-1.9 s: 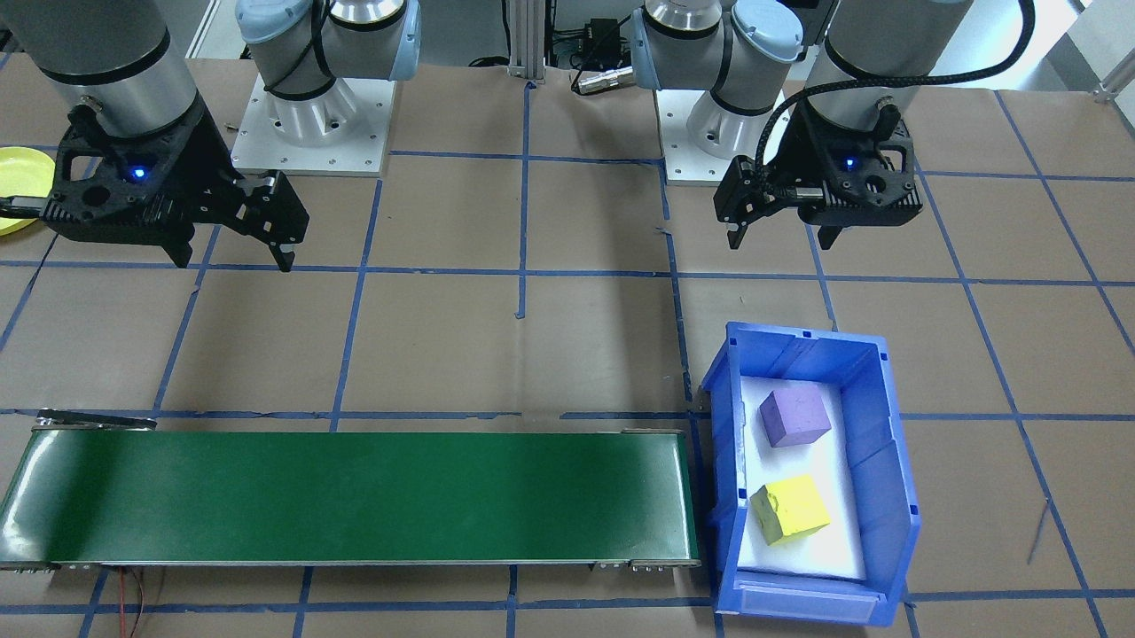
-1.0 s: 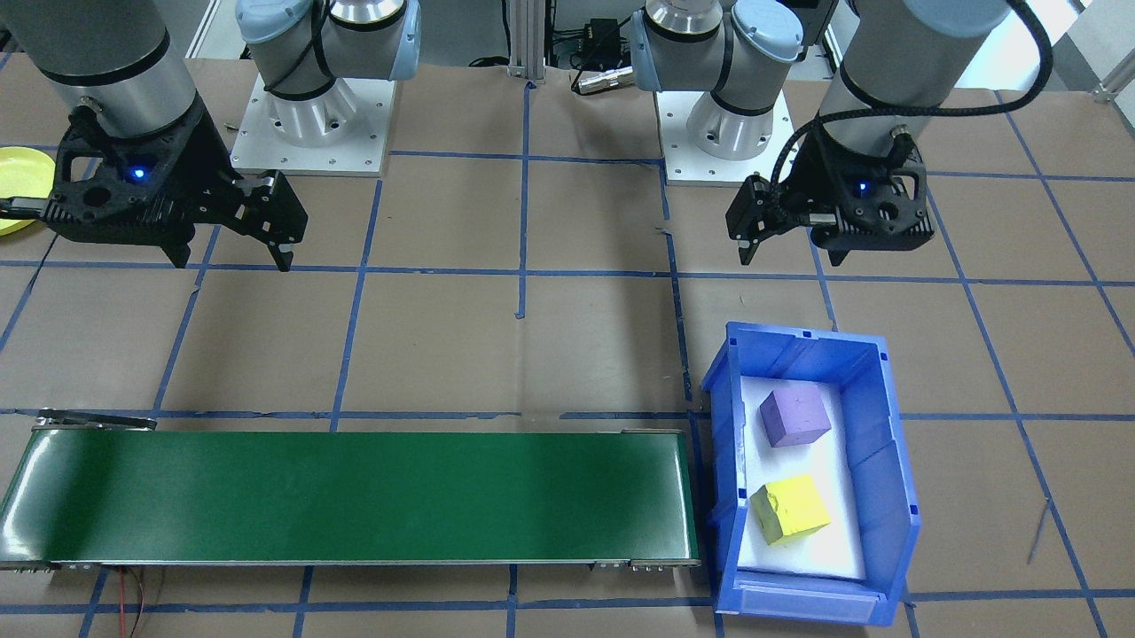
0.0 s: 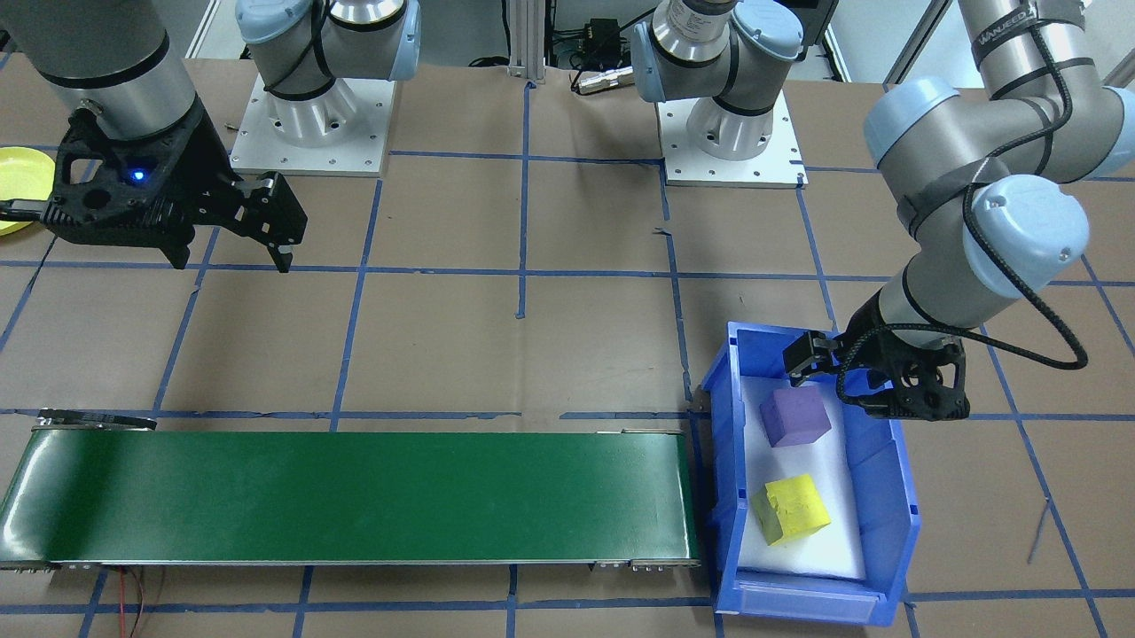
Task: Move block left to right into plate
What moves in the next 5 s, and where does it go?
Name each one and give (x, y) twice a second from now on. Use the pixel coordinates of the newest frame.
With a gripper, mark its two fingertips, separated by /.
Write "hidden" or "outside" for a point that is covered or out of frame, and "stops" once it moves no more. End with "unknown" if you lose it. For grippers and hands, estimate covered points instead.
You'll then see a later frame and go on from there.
purple cube: (794, 415) (794, 415) (805, 416) (822, 419) (840, 421) (807, 435) (745, 456) (684, 476) (656, 478) (630, 478) (611, 477)
robot's left gripper: (869, 382)/(796, 381) (845, 390)/(778, 392) (826, 410)/(776, 412) (798, 418)/(797, 418) (835, 417)/(833, 417) (842, 423)/(840, 423) (737, 454)/(734, 454) (685, 471)/(679, 470) (696, 472)/(621, 465) (700, 475)/(623, 466) (792, 499)/(709, 497)

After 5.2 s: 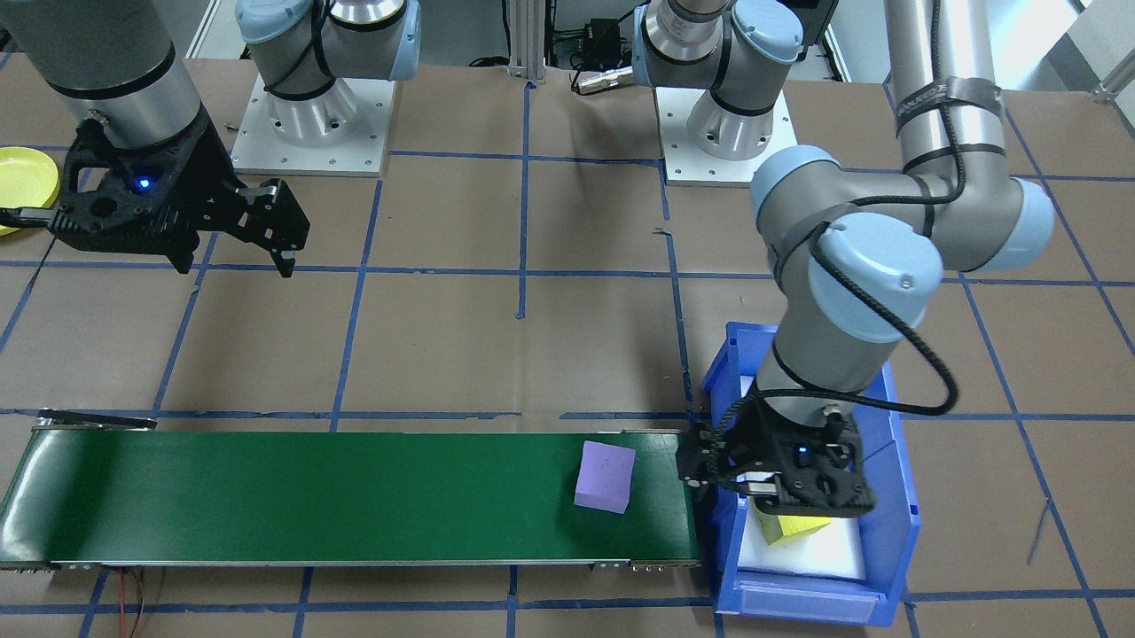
purple cube: (605, 477) (564, 477) (534, 477) (505, 477) (476, 477) (448, 478) (420, 478) (392, 478) (363, 478) (333, 478) (304, 478)
yellow cube: (791, 509) (791, 509) (790, 509) (790, 510) (793, 507) (815, 485) (810, 466) (734, 459) (688, 477) (647, 491) (620, 491)
robot's left gripper: (837, 503)/(755, 505) (855, 505)/(781, 512) (837, 507)/(769, 519) (823, 506)/(762, 517) (801, 511)/(782, 514) (832, 504)/(815, 506) (834, 457)/(815, 459) (744, 451)/(723, 451) (694, 473)/(648, 471) (702, 484)/(625, 478) (738, 430)/(653, 425)
robot's right gripper: (285, 271)/(191, 267) (304, 278)/(217, 275) (309, 304)/(223, 302) (304, 336)/(217, 335) (318, 368)/(237, 367) (302, 422)/(227, 423) (208, 442)/(145, 450) (210, 447)/(155, 458) (217, 450)/(164, 461) (216, 453)/(165, 462) (215, 470)/(169, 472)

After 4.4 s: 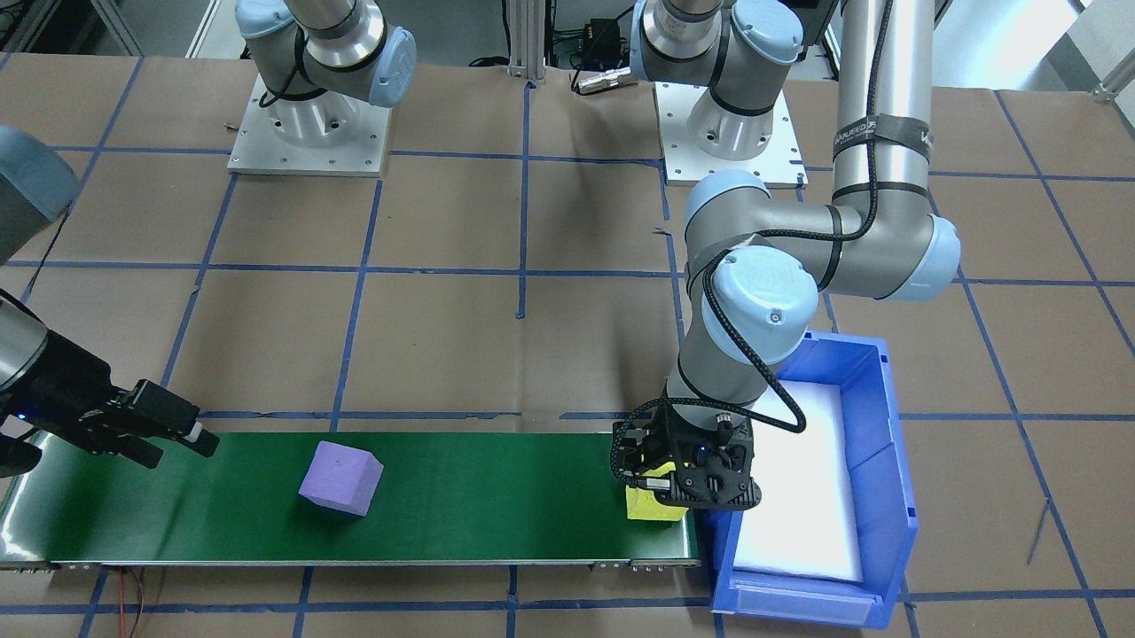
purple cube: (340, 478) (312, 478) (283, 478) (254, 478) (237, 477) (220, 475) (197, 473) (159, 473) (135, 473) hidden hidden
yellow cube: (654, 491) (627, 491) (599, 491) (571, 491) (543, 491) (514, 491) (486, 491) (459, 491) (431, 491) (401, 491) (371, 491)
robot's left gripper: (701, 483)/(624, 478) (721, 456)/(638, 450) (808, 353)/(720, 352) (853, 264)/(765, 263) (867, 238)/(778, 238) (876, 225)/(786, 227) stops
robot's right gripper: (216, 451)/(164, 461) (216, 466)/(169, 469) (218, 474)/(173, 475) (227, 483)/(184, 484) (236, 485)/(194, 485) (240, 485)/(199, 485) (237, 481)/(201, 481) (215, 478)/(188, 480) (107, 467)/(72, 472) outside outside

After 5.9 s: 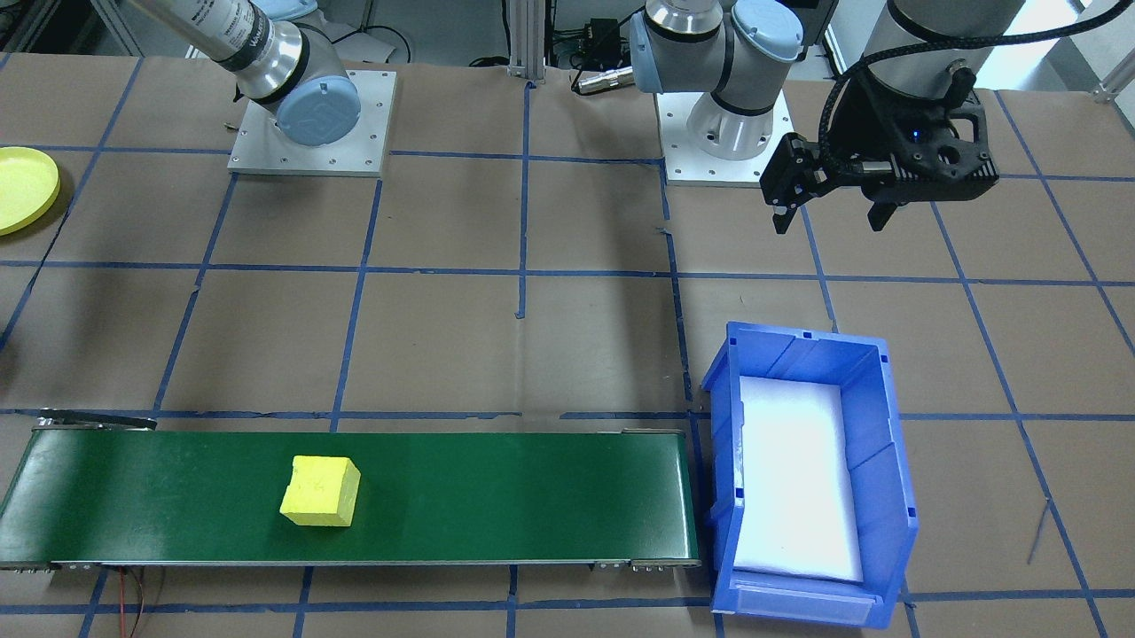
yellow cube: (321, 491) (291, 491) (260, 491) (230, 491) (201, 491) (178, 491) (160, 491) (142, 491) hidden hidden hidden
robot's right gripper: outside outside outside (100, 487)/(19, 489) (181, 500)/(116, 499) (200, 495)/(137, 498) (211, 491)/(158, 497) (179, 494)/(151, 497) (33, 463)/outside outside outside

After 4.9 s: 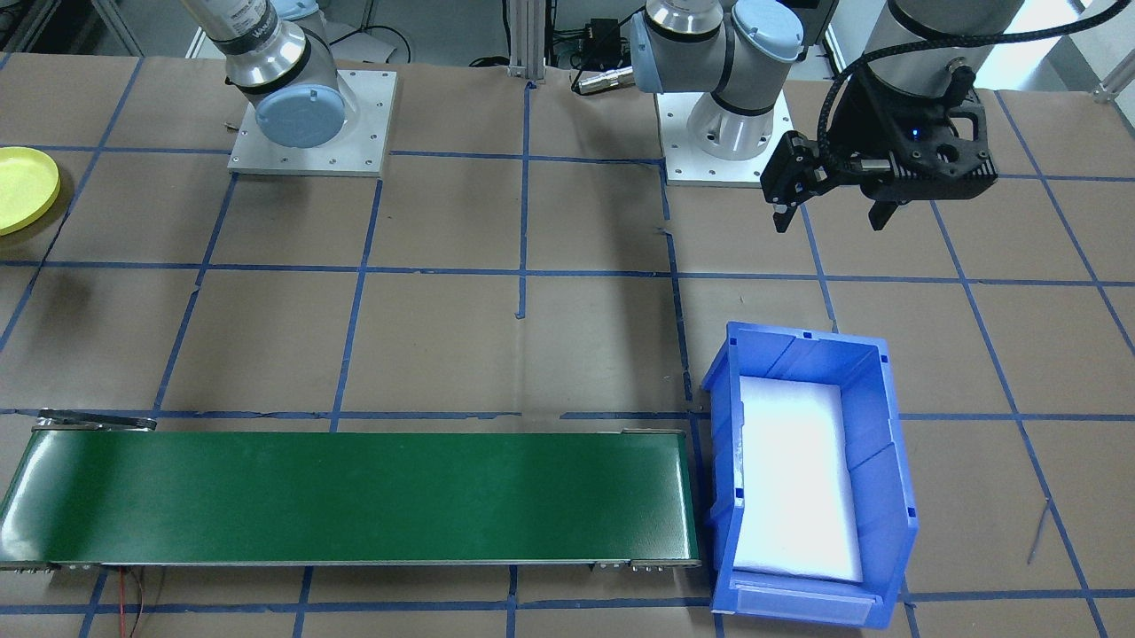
robot's right gripper: outside outside (4, 172)/outside (8, 176)/outside outside outside outside outside (25, 163)/outside (212, 237)/(113, 220) (264, 237)/(171, 216)

